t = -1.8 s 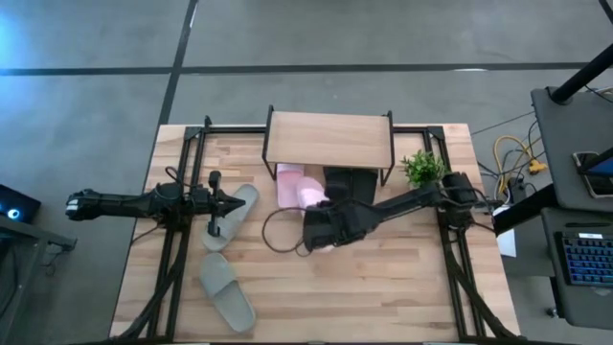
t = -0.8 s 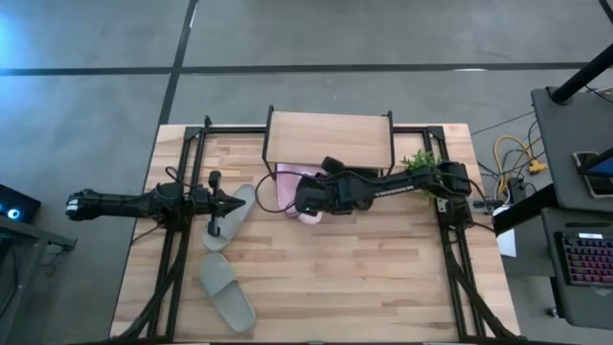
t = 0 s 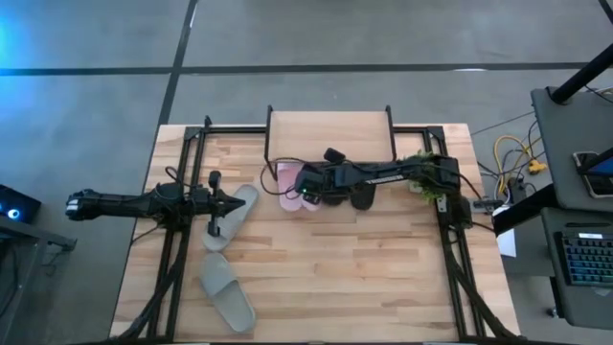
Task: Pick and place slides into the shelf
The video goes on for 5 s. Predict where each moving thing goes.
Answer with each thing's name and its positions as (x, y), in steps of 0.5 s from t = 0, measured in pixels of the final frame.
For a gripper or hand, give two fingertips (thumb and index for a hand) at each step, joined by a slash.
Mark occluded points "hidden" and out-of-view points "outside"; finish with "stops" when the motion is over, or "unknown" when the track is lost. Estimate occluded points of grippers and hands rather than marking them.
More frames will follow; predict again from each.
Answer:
pink slide: (313, 181) (315, 180) (316, 180) (316, 180) (317, 179) (318, 175) (319, 171) (320, 168) stops
pink slide: (290, 181) (290, 181) (290, 181) (290, 181) (290, 181) (291, 179) (291, 177) (292, 175) (292, 170) (291, 164) (291, 162)
robot's right gripper: (316, 169)/(316, 169) (320, 168)/(320, 168) (318, 170)/(319, 168) (314, 187)/(317, 181) (304, 191)/(306, 187) (304, 187)/(306, 182) (310, 184)/(313, 179) (297, 213)/(299, 209) (290, 197)/(292, 194) (287, 196)/(288, 193) (313, 201)/(313, 198)

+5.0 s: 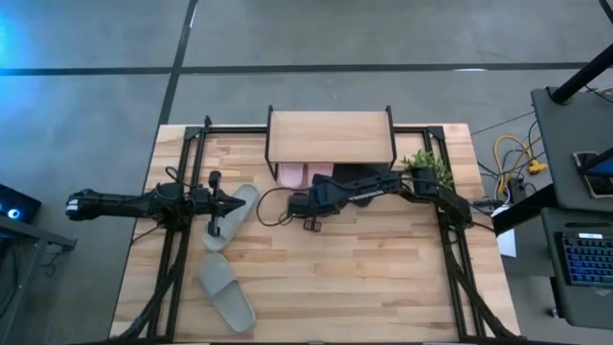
black slide: (369, 177) (369, 177) (369, 177) (369, 177) (370, 173) (371, 168) stops
robot's right gripper: (313, 201)/(313, 198) (311, 196)/(312, 193) (348, 220)/(349, 217) (371, 210)/(373, 207) (385, 191)/(387, 188) (388, 177)/(390, 174) (395, 179)/(397, 177) (385, 187)/(388, 185) (374, 191)/(376, 190) (368, 193)/(368, 193) (361, 191)/(361, 191)

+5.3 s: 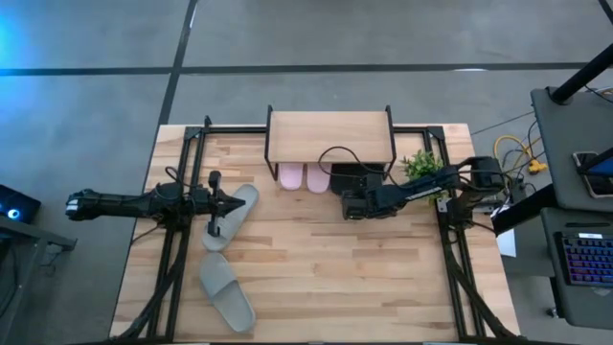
robot's right gripper: (362, 193)/(363, 193) (373, 186)/(373, 186) (378, 199)/(378, 199) (373, 194)/(373, 194) (386, 187)/(386, 187) (360, 196)/(360, 196) (338, 197)/(338, 197) (339, 189)/(339, 189) (349, 191)/(349, 191) (375, 195)/(375, 195) (321, 212)/(321, 212)

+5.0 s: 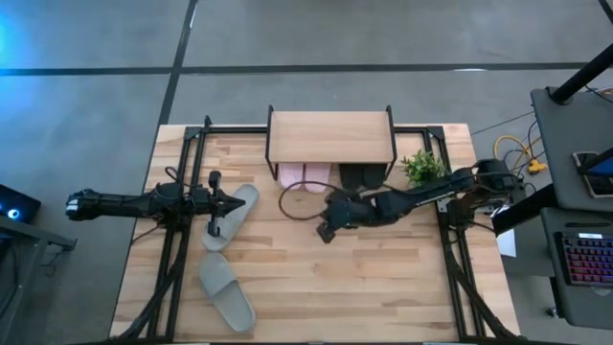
robot's left gripper: (245, 203)/(245, 203) (240, 198)/(240, 198) (206, 177)/(206, 177) (239, 193)/(239, 193) (246, 214)/(246, 214) (230, 257)/(230, 257) (220, 295)/(220, 295) (216, 300)/(221, 306) (216, 298)/(223, 307) (211, 279)/(219, 287) (218, 283)/(218, 283)
robot's right gripper: (321, 212)/(321, 212) (315, 212)/(315, 212) (316, 214)/(316, 214) (316, 213)/(316, 213) (322, 214)/(322, 214) (333, 215)/(333, 215) (347, 201)/(347, 201) (352, 191)/(358, 182) (348, 198)/(355, 186) stops

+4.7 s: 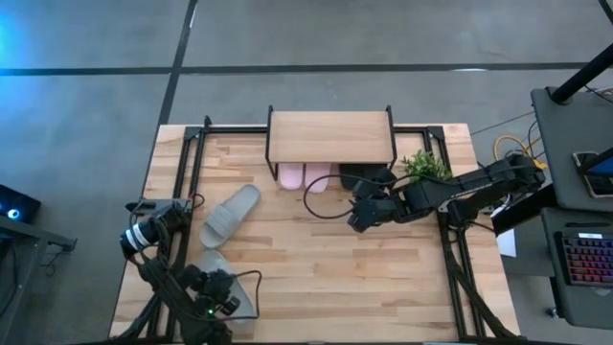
gray slide: (225, 288) (242, 307) (277, 224) (290, 146) (289, 125) (288, 129) stops
human hand: outside outside outside outside outside (263, 339)/(252, 334) (251, 335)/(239, 336) outside outside outside outside
robot's left gripper: (213, 279)/(220, 285) (236, 288)/(237, 288) (271, 199)/(271, 199) (283, 116)/(283, 116) (289, 100)/(289, 100) (290, 108)/(290, 108) (287, 110)/(289, 115) (288, 109)/(291, 121) (277, 120)/(282, 134) (232, 196)/(241, 205) (235, 212)/(231, 222)
robot's right gripper: (350, 199)/(358, 188) (348, 196)/(356, 185) (366, 177)/(374, 165) (384, 161)/(394, 151) (374, 161)/(385, 152) (370, 161)/(382, 153) (371, 161)/(382, 153) (373, 162)/(384, 154) (373, 164)/(384, 155) stops

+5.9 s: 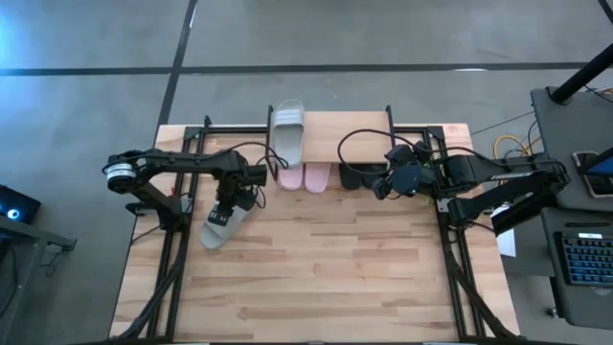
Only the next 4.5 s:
gray slide: (229, 217) (224, 223) (218, 230) stops
robot's left gripper: (232, 210)/(229, 216) (223, 220)/(220, 224) (223, 223)/(220, 228) (239, 210)/(236, 216) (237, 207)/(234, 214) (259, 180)/(260, 187) (276, 171)/(278, 177) (284, 164)/(286, 171) stops
robot's right gripper: (373, 165)/(384, 156) (374, 165)/(384, 156) (374, 166)/(385, 157) (374, 167)/(385, 158) (375, 169)/(385, 160) (349, 159)/(358, 150) (315, 145)/(323, 138) (308, 143)/(315, 135) (326, 137)/(333, 128) (320, 134)/(327, 126)

